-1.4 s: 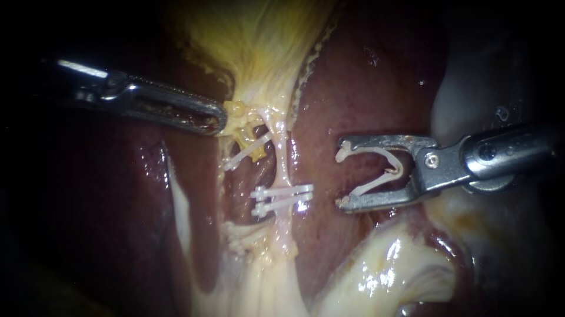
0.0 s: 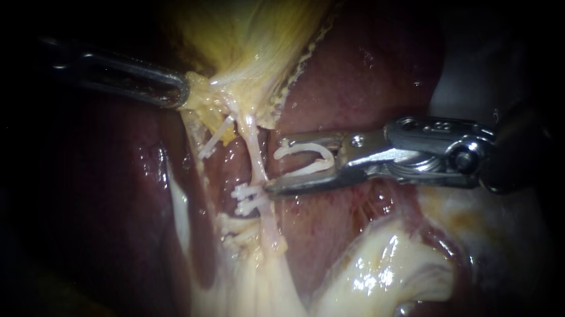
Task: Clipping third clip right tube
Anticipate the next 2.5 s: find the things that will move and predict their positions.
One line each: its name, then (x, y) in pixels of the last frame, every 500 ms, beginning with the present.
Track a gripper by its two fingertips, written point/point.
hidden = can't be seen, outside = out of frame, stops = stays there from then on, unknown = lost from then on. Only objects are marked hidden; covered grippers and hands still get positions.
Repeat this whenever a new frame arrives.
white surgical clip: (301, 162) (284, 156) (267, 150) (256, 146) stops
right gripper: (280, 142)/(266, 188) (260, 137)/(251, 180) (240, 132)/(236, 172) (226, 131)/(226, 165) (223, 137)/(223, 162) (220, 142)/(220, 158)

